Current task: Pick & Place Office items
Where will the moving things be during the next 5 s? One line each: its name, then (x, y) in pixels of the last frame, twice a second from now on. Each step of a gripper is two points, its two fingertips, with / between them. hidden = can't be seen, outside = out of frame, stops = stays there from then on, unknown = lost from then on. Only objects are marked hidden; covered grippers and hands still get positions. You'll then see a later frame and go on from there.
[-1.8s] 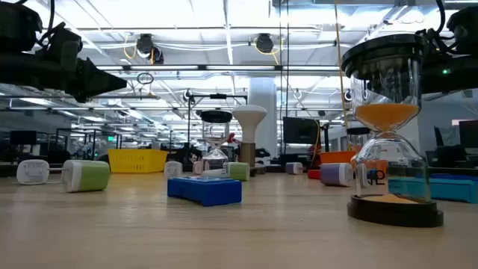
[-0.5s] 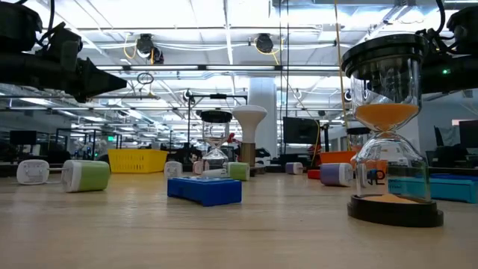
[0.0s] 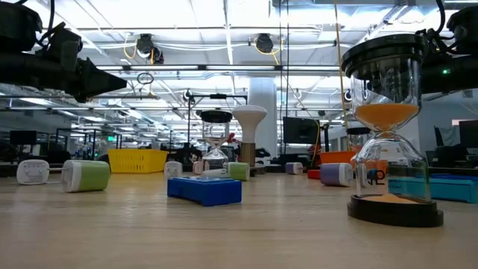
robot's right gripper: (359, 103)/(359, 103) (359, 103)/(359, 103) (359, 103)/(359, 103) (358, 100)/(358, 100) (356, 78)/(356, 78) (348, 72)/(348, 72) (348, 74)/(348, 74) (333, 34)/(333, 34) (319, 70)/(319, 70) (332, 122)/(336, 125) (338, 134)/(350, 141)

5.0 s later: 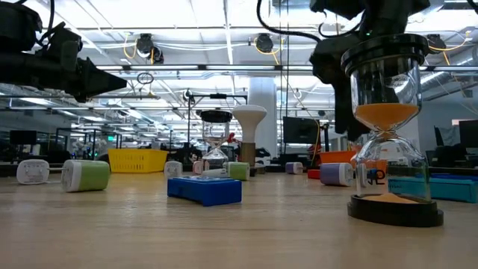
purple and white charger: (336, 174) (336, 174) (337, 174) (338, 174) (332, 173) (329, 173) (329, 173) (335, 173) (344, 173) (345, 173) (318, 165)
robot's right gripper: (338, 134)/(350, 141) (334, 148)/(348, 153) (333, 159)/(353, 163) (340, 181)/(358, 184) (347, 184)/(352, 185) (339, 161)/(342, 162) (325, 132)/(318, 135) (344, 177)/(322, 170) (350, 173)/(336, 165) (351, 178)/(343, 174) (333, 176)/(328, 173)

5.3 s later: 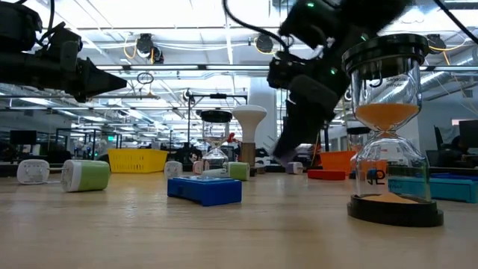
purple and white charger: (282, 153) (283, 156) (284, 159) (288, 165) (292, 170) (294, 173) (294, 173) (294, 173) (294, 173) (292, 172) (311, 122)
robot's right gripper: (276, 156)/(278, 157) (286, 163)/(290, 164) (279, 164)/(282, 166) (280, 168)/(284, 169) (284, 177)/(288, 176) (294, 146)/(301, 150) (294, 110)/(294, 114) (291, 135)/(289, 139) (292, 167)/(289, 166) (301, 182)/(300, 180) (302, 120)/(307, 123)

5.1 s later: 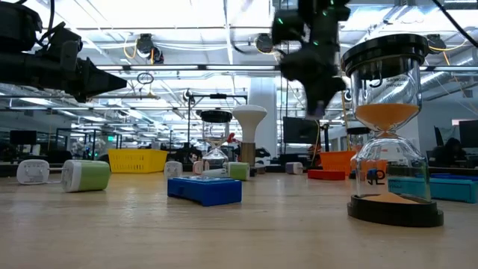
purple and white charger: (316, 110) (342, 133) hidden hidden hidden hidden hidden hidden hidden hidden hidden
robot's right gripper: (316, 115)/(322, 118) (346, 146)/(354, 147) (347, 162)/(355, 161) (348, 164)/(356, 163) (349, 167)/(357, 165) (352, 170)/(362, 168) (350, 169)/(362, 166) (345, 149)/(355, 147) (348, 157)/(349, 157) (351, 162)/(352, 162) (350, 161)/(351, 161)

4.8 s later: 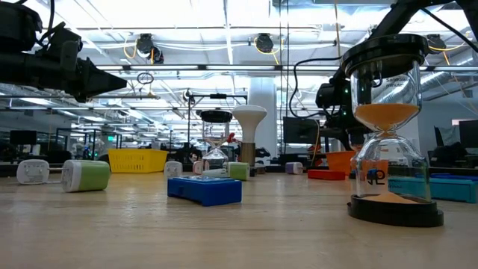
robot's left gripper: (128, 84)/(128, 83) (128, 84)/(128, 83) (128, 84)/(128, 83) (128, 71)/(128, 69) (136, 77)/(136, 77) (154, 91)/(155, 91) (155, 113)/(155, 112) (181, 108)/(181, 107) (183, 86)/(183, 86) stops
robot's right gripper: (353, 162)/(354, 162) (343, 144)/(344, 144) (318, 92)/(318, 92) (326, 73)/(326, 73) (327, 53)/(327, 53) (327, 48)/(327, 48) (326, 52)/(326, 52) (323, 71)/(323, 71) (367, 98)/(372, 102) (422, 135)/(448, 136) (444, 173)/(475, 169)

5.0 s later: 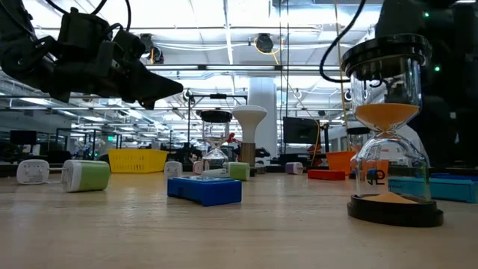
flat blue box: (452, 182) (453, 182) (456, 111) hidden hidden hidden hidden hidden hidden hidden hidden
robot's left gripper: (183, 87)/(182, 86) (183, 87)/(182, 86) (183, 88)/(182, 86) (183, 87)/(182, 86) (183, 87)/(182, 86) (183, 87)/(182, 86) (183, 87)/(182, 86) (184, 78)/(183, 76) (203, 82)/(203, 80) (215, 77)/(216, 72) (214, 94)/(231, 72)
robot's right gripper: (444, 173)/(475, 169) (452, 189)/(472, 189) (460, 110)/outside outside outside outside outside (390, 116)/(390, 117) (308, 85)/(308, 85) (307, 86)/(307, 86) (310, 91)/(310, 91)

